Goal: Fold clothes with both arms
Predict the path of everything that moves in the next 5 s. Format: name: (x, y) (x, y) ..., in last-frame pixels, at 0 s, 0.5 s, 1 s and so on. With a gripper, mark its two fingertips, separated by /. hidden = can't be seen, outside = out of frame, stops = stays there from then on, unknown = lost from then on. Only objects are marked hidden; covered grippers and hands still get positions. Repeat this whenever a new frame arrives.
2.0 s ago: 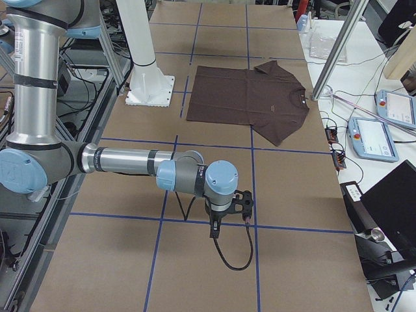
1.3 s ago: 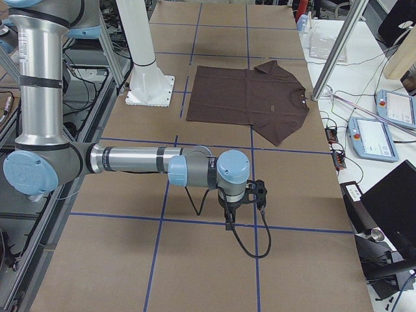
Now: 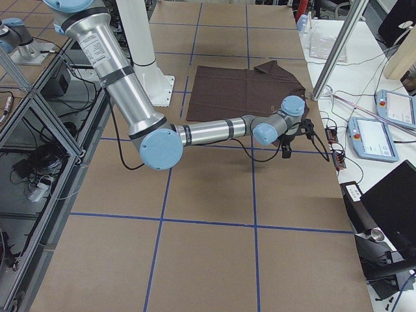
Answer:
robot's right gripper: (281, 142)/(284, 158) (279, 135)/(281, 149) (274, 136)/(276, 149) (274, 134)/(277, 147) (276, 133)/(278, 146) (275, 135)/(278, 148) (276, 138)/(277, 145) (278, 137)/(278, 138) (281, 122)/(281, 122) (280, 105)/(280, 105) (278, 100)/(278, 100)

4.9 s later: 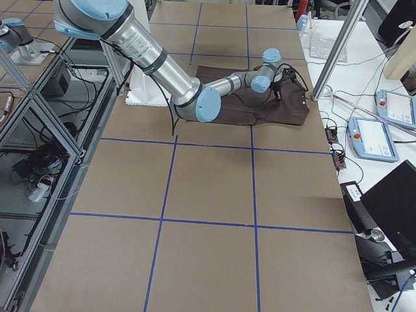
robot's left gripper: outside outside (265, 4)/(261, 10) (269, 32)/(268, 38) (269, 51)/(270, 56) (271, 55)/(273, 61) (270, 56)/(272, 63) (270, 57)/(273, 64) (271, 59)/(273, 65) (272, 61)/(273, 64) (273, 62)/(273, 63)
robot's right gripper: (278, 100)/(278, 101) (276, 96)/(278, 102) (269, 90)/(271, 102) (260, 94)/(261, 106) (256, 97)/(257, 110) stops

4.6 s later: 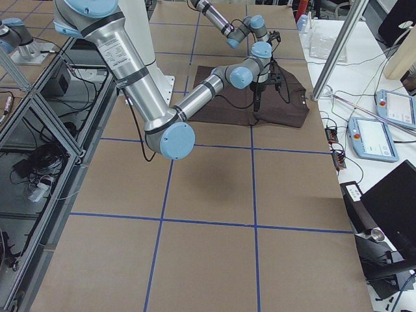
robot's left gripper: (272, 61)/(273, 64) (274, 62)/(274, 62) (279, 63)/(279, 63) (274, 74)/(274, 74) (270, 79)/(270, 79) (267, 74)/(269, 79) (249, 58)/(250, 64) (241, 45)/(239, 50) (241, 42)/(239, 47) stops
robot's right gripper: (256, 98)/(256, 111) (256, 98)/(256, 111) (256, 98)/(256, 111) (256, 98)/(256, 111) (256, 99)/(256, 112) (253, 99)/(252, 112) (229, 103)/(226, 116) (202, 112)/(198, 125) (192, 115)/(188, 127) (190, 113)/(186, 125) (190, 114)/(186, 124)

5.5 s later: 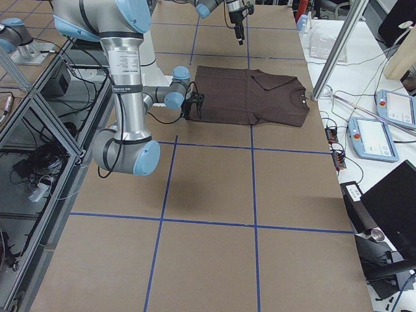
dark brown T-shirt: (248, 97) (249, 97) (249, 97) (250, 97) (250, 97) (250, 97) (250, 97) (250, 97) (250, 97) (247, 95) (238, 93)
robot's left gripper: (243, 40)/(241, 45) (242, 41)/(240, 45) (224, 39)/(225, 43) (204, 56)/(208, 61) (201, 62)/(205, 68) (201, 63)/(205, 70) (201, 63)/(204, 69) (200, 66)/(202, 70) (200, 67)/(201, 70) (200, 67)/(200, 68) (198, 62)/(198, 62)
robot's right gripper: (188, 118)/(187, 120) (188, 115)/(188, 115) (192, 105)/(192, 106) (194, 104)/(194, 105) stops

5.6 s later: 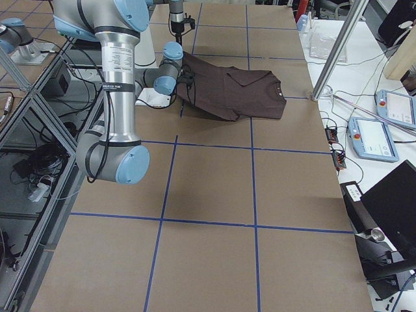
dark brown T-shirt: (228, 90) (231, 92) (234, 93) (237, 94) (240, 95) stops
robot's left gripper: (180, 54)/(180, 54) (172, 51)/(172, 51) (203, 47)/(203, 47) (233, 49)/(233, 49) (251, 55)/(251, 55) (256, 60)/(256, 60) (257, 59)/(258, 62) (256, 55)/(258, 62) (254, 54)/(256, 60) stops
robot's right gripper: (173, 94)/(173, 94) (165, 94)/(164, 94) (201, 97)/(201, 98) (235, 104)/(235, 104) (255, 107)/(255, 107) (261, 106)/(261, 106) (261, 106)/(261, 108) (258, 100)/(255, 110) (234, 107)/(230, 119) (225, 113)/(221, 125) (221, 118)/(220, 123)

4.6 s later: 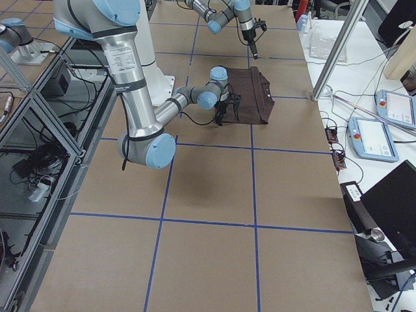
dark brown T-shirt: (243, 95) (243, 95) (240, 96) (229, 101) (210, 109) (208, 109) (208, 109) (208, 109) (209, 108) (211, 107) (213, 105)
robot's left gripper: (253, 53)/(256, 59) (253, 53)/(256, 59) (253, 53)/(256, 59) (254, 53)/(256, 59) (253, 52)/(255, 58) (239, 56)/(241, 62) (216, 67)/(221, 73) (206, 73)/(211, 79) (206, 75)/(209, 79) (208, 78)/(208, 78) (217, 74)/(217, 74)
robot's right gripper: (224, 114)/(220, 125) (221, 119)/(220, 122) (218, 118)/(218, 118) (194, 118)/(194, 118) (168, 119)/(168, 119) (176, 107)/(173, 116) (199, 89)/(194, 103) (205, 86)/(200, 100) stops

